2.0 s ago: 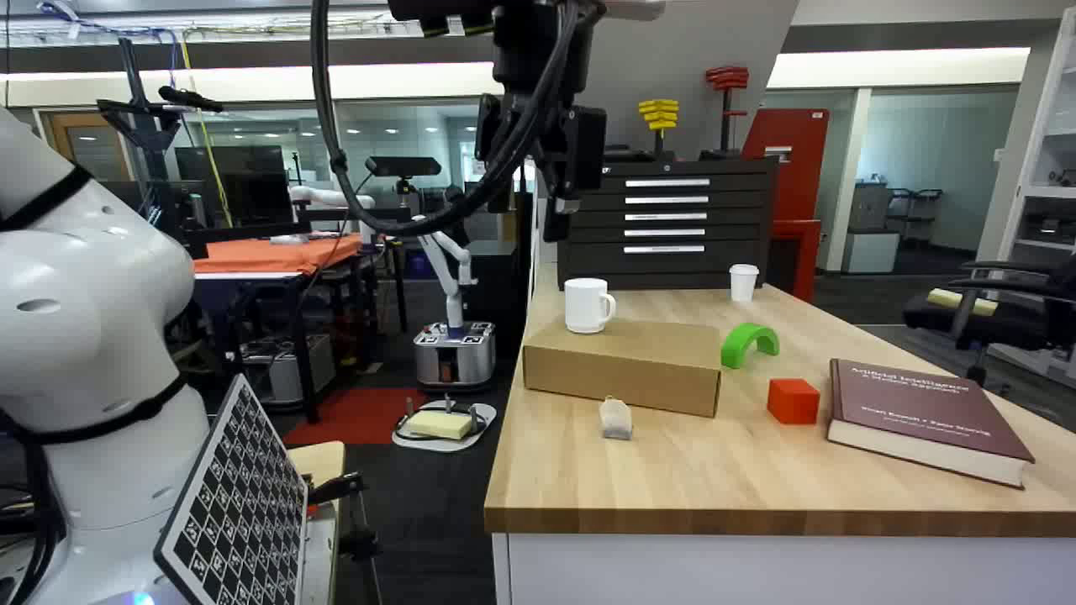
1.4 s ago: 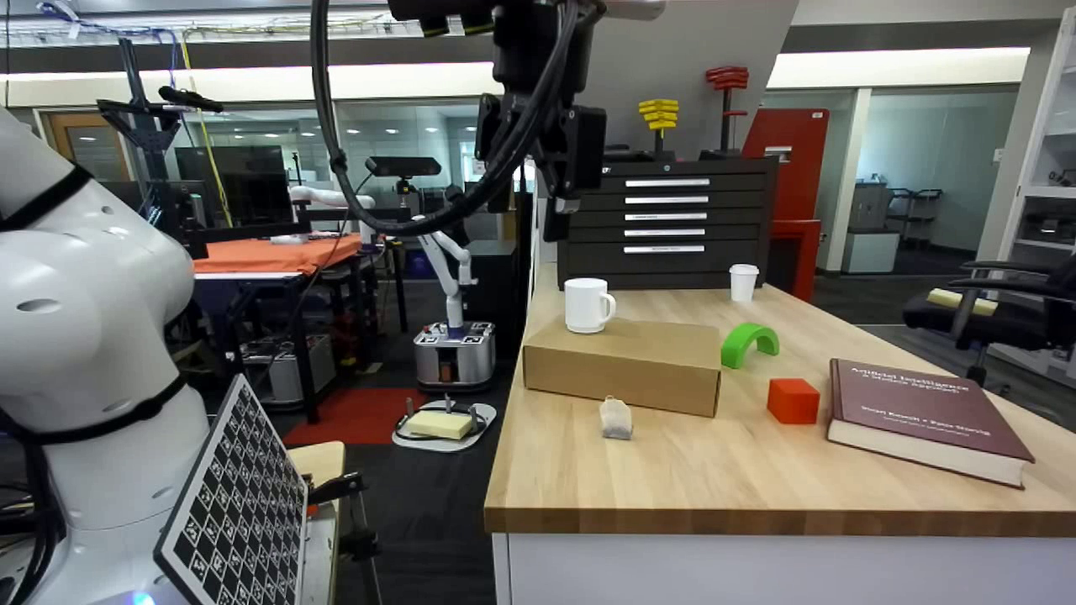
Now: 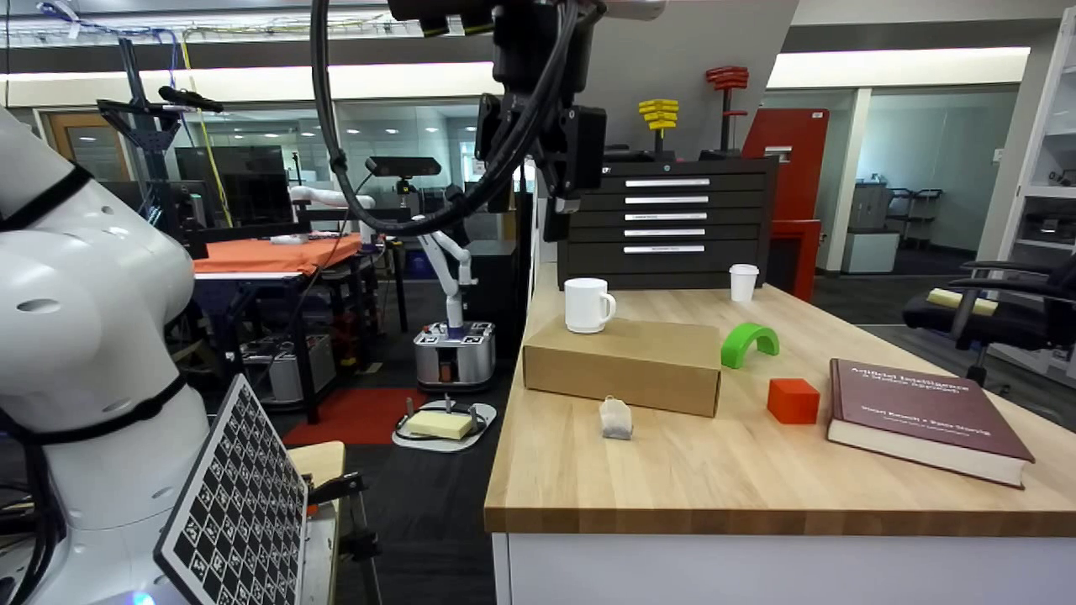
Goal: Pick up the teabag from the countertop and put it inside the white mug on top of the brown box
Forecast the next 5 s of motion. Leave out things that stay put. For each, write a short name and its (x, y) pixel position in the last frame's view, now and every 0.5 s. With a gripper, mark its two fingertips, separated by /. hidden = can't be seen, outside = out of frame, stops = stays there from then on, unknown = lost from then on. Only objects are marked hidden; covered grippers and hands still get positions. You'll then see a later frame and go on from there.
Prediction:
gripper: (554, 240)/(501, 215) (554, 240)/(501, 215) (555, 247)/(502, 222) (572, 287)/(518, 258) (587, 338)/(533, 305) (599, 371)/(546, 337) (610, 408)/(557, 373) (621, 412)/(571, 380) (655, 415)/(606, 387) (669, 420)/(626, 390) (659, 433)/(625, 400)

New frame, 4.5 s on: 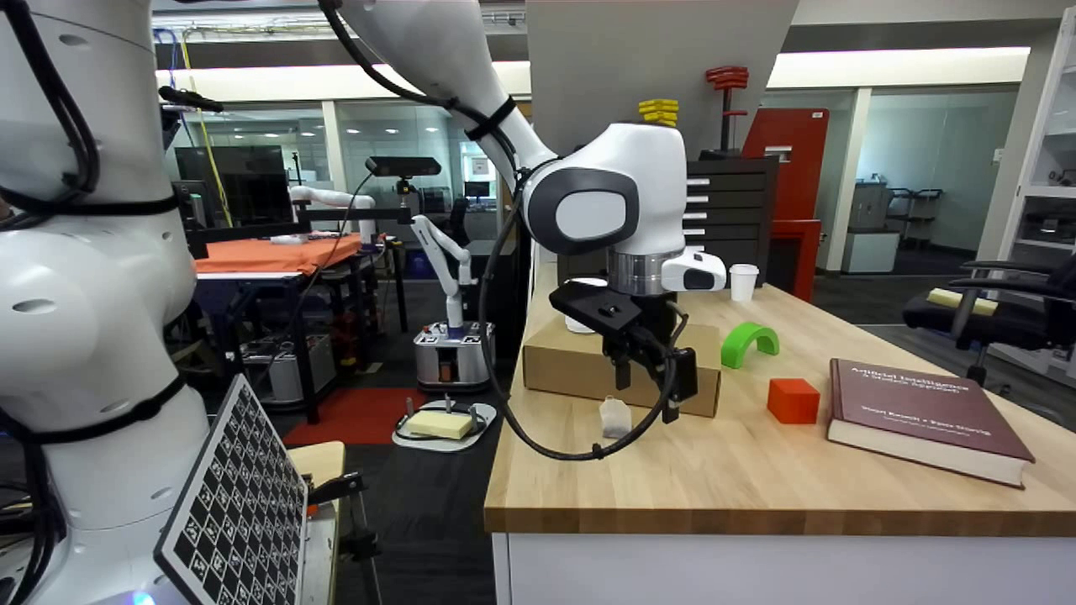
white teabag: (615, 418) (615, 418) (615, 418) (615, 418) (615, 418) (617, 415) (622, 406) (629, 389) (630, 365) (620, 344) (601, 324)
gripper: (669, 419)/(625, 390) (660, 432)/(626, 399) (640, 433)/(611, 401) (636, 438)/(609, 405) (632, 436)/(614, 413) (628, 429)/(623, 423) (631, 422)/(630, 421) (640, 392)/(639, 391) (642, 366)/(641, 365) (632, 341)/(630, 341) (598, 322)/(597, 322)

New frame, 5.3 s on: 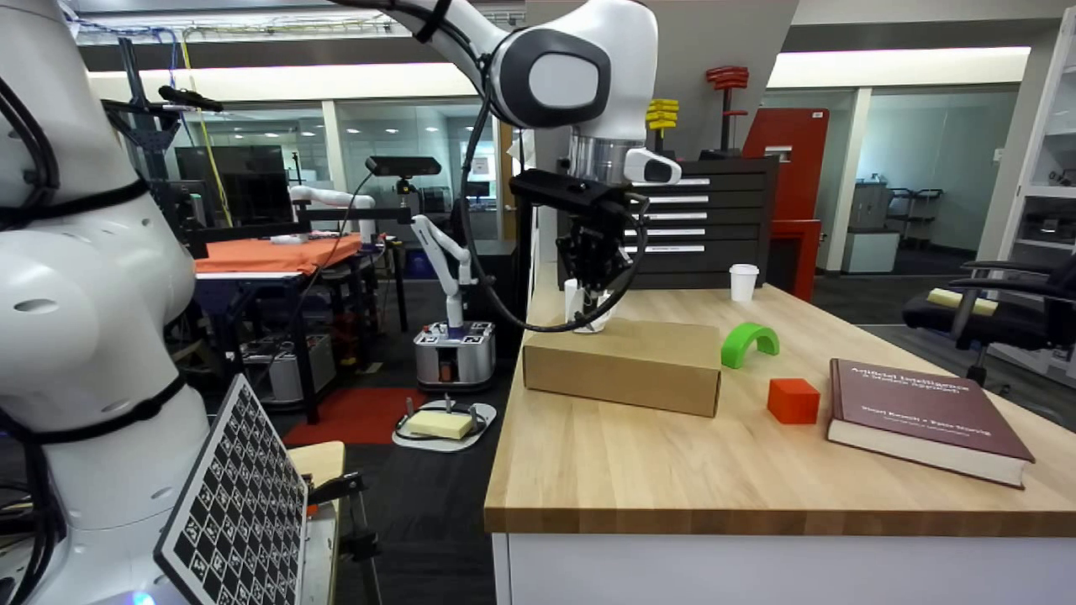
white teabag: (590, 313) (583, 311) (583, 297) (581, 280) (571, 275) (570, 270) (576, 272) (579, 272) (587, 269) hidden hidden
gripper: (590, 313)/(589, 312) (577, 315)/(576, 314) (586, 301)/(585, 300) (590, 281)/(589, 281) (577, 272)/(576, 272) (577, 268)/(576, 268) (583, 273)/(582, 272) (586, 274)/(585, 274) (595, 269)/(589, 268) (608, 267)/(580, 263) (618, 264)/(574, 257)

